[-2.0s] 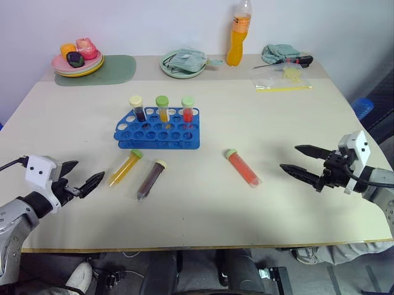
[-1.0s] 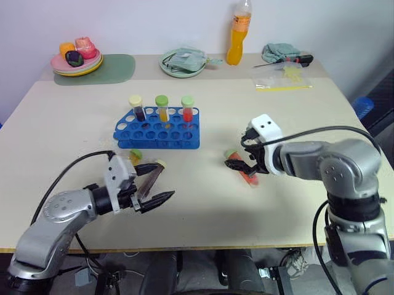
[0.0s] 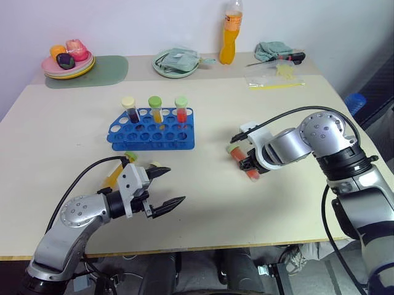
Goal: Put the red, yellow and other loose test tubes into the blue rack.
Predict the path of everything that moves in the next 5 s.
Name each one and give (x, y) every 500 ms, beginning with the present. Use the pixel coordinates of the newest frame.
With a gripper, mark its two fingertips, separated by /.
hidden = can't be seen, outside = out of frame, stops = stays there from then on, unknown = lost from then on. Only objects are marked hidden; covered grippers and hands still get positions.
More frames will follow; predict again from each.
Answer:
red test tube with light green cap: (243, 162) (186, 117) (172, 112) (177, 117) (175, 118) (175, 118) (175, 118) (175, 118) (177, 121) (177, 125) (180, 129)
left gripper: (171, 169)/(185, 197) (140, 158)/(161, 175) (118, 150)/(143, 163) (119, 146)/(144, 159) (120, 144)/(145, 158) (122, 137)/(149, 151) (121, 141)/(148, 155) (120, 145)/(146, 160) (119, 147)/(144, 161) (118, 145)/(143, 160) (118, 138)/(143, 154)
right gripper: (249, 159)/(240, 166) (193, 119)/(182, 127) (178, 112)/(165, 118) (184, 117)/(171, 123) (182, 118)/(169, 126) (188, 105)/(166, 122) (188, 117)/(167, 131) (186, 118)/(171, 127) (184, 122)/(171, 128) (183, 123)/(171, 131) (196, 123)/(180, 144)

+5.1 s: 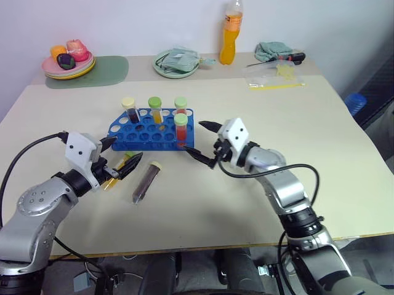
yellow test tube with green cap: (120, 170) (118, 170) (116, 169) (114, 158) (129, 120) (154, 115) (157, 118) (160, 121) (159, 124) (158, 127) (156, 130)
left gripper: (118, 136)/(143, 152) (119, 143)/(139, 157) (116, 153)/(130, 163) (113, 151)/(123, 158) (127, 111)/(137, 120) (147, 109)/(162, 111) (150, 112)/(165, 114) (153, 116)/(167, 117) (149, 132)/(165, 137) (144, 153)/(162, 161) (139, 173)/(158, 185)
right gripper: (199, 122)/(183, 147) (204, 134)/(193, 161) (203, 142)/(195, 172) (201, 147)/(195, 179) (202, 145)/(193, 177) (208, 143)/(196, 170) (210, 144)/(197, 171) (211, 145)/(198, 171) (210, 145)/(198, 172) stops

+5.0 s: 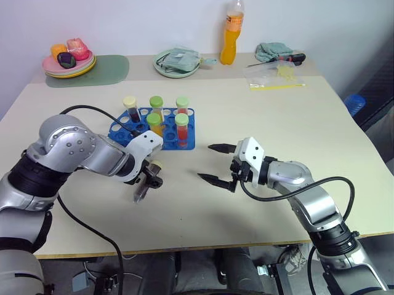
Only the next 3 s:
red test tube with light green cap: (182, 130) (181, 130) (187, 130) (190, 129) (189, 130) stops
yellow test tube with green cap: (156, 130) (156, 130) (161, 129) (165, 129) (164, 129) stops
dark brown test tube with cream cap: (148, 181) (142, 178) (119, 138) (121, 114) (131, 118) (134, 123) (136, 128)
left gripper: (139, 173)/(158, 185) (135, 176)/(147, 185) (112, 135)/(126, 139) (113, 108)/(129, 110) (123, 110)/(140, 112) (124, 111)/(144, 115) (124, 112)/(147, 117)

